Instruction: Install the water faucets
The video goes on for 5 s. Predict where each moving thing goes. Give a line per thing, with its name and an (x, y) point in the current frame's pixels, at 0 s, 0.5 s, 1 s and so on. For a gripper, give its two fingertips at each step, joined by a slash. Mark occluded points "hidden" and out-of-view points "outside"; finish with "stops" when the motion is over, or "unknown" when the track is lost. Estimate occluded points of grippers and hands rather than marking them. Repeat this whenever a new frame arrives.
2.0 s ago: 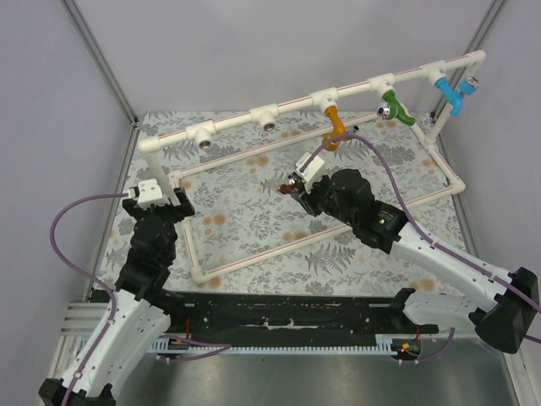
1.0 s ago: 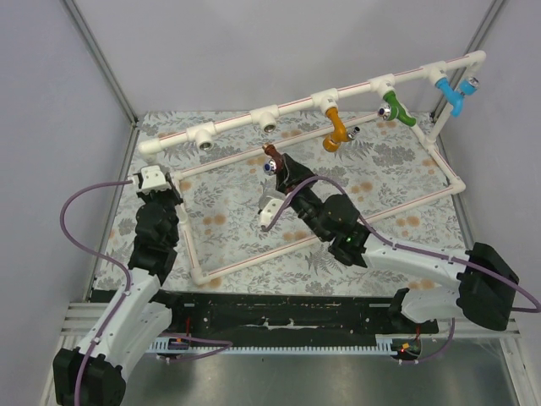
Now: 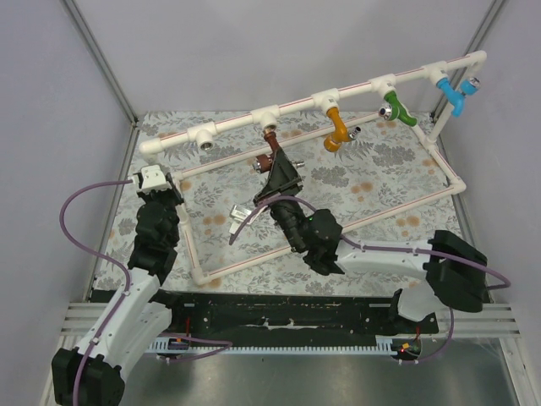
brown faucet: (274, 156) (275, 158) (276, 156) (276, 152) (275, 150) (274, 148) (272, 145) (275, 142) (280, 140) stops
right gripper: (279, 147)/(276, 153) (281, 149)/(278, 155) (282, 147)/(278, 153) (282, 144)/(279, 150) (282, 141)/(278, 148) (282, 139)/(276, 145) (282, 137)/(274, 143) stops

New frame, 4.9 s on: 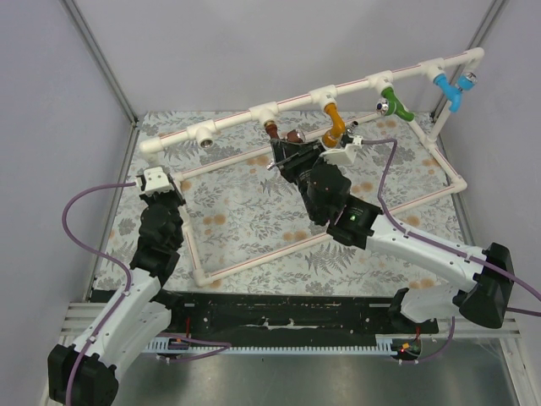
right gripper: (279, 145)/(272, 140) (279, 146)/(275, 139) (276, 149)/(271, 138) (273, 155)/(266, 142) (278, 165)/(270, 153) (299, 174)/(282, 181) (313, 171)/(294, 193) (306, 153)/(293, 173) (297, 149)/(285, 161) (289, 145)/(277, 149) (282, 143)/(272, 139)

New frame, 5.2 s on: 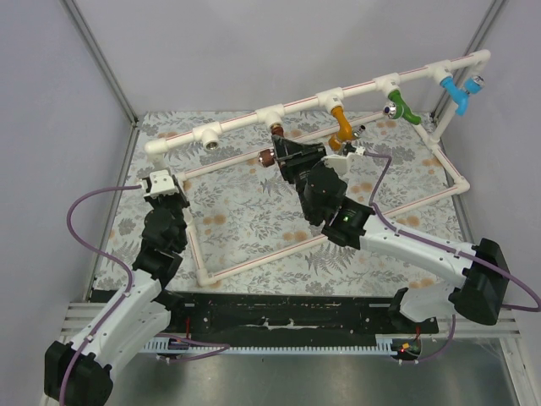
brown faucet: (278, 151) (279, 152) (279, 152) (280, 152) (280, 152) (280, 152) (278, 149) (285, 142) (289, 147) stops
right gripper: (281, 145)/(273, 135) (281, 147)/(273, 135) (292, 155)/(282, 143) (308, 160)/(295, 161) (310, 152)/(298, 181) (282, 143)/(279, 155) (282, 136)/(278, 145) (285, 142)/(274, 137) (287, 145)/(278, 132) (302, 154)/(284, 145) (325, 157)/(302, 169)

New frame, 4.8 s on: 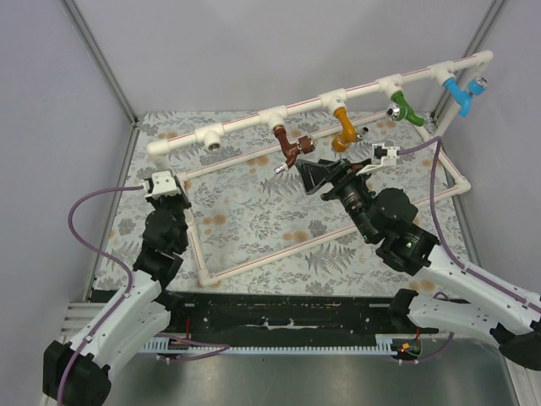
right gripper: (322, 161)/(296, 161) (330, 152)/(311, 183) (296, 140)/(291, 154) (290, 135)/(283, 146) (288, 144)/(279, 140) (295, 155)/(288, 143) (317, 164)/(299, 160) (304, 151)/(290, 161) (288, 138)/(284, 150) (291, 141)/(280, 144) (292, 145)/(285, 135)

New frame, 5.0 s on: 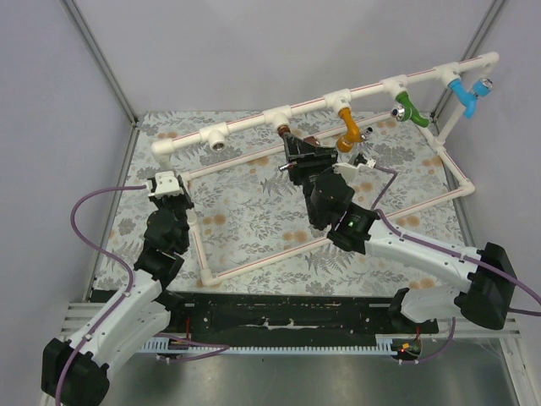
right gripper: (291, 145)/(284, 134) (317, 157)/(297, 151) (317, 153)/(297, 154) (302, 140)/(290, 150) (294, 141)/(284, 145) (290, 149)/(280, 139) (320, 156)/(308, 138) (336, 142)/(305, 144) (305, 137)/(288, 171) (293, 132)/(283, 149) (294, 143)/(284, 135)

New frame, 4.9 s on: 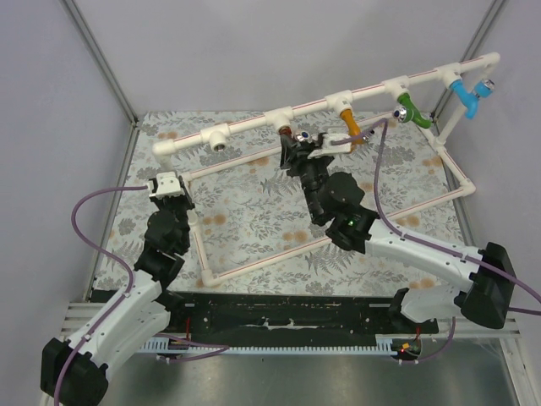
right gripper: (292, 141)/(281, 136) (301, 151)/(295, 129) (319, 145)/(293, 152) (316, 149)/(288, 179) (296, 134)/(286, 151) (293, 143)/(283, 141) (301, 155)/(296, 135) (325, 151)/(304, 146) (316, 146)/(293, 171) (289, 137)/(282, 156) (293, 141)/(281, 143)

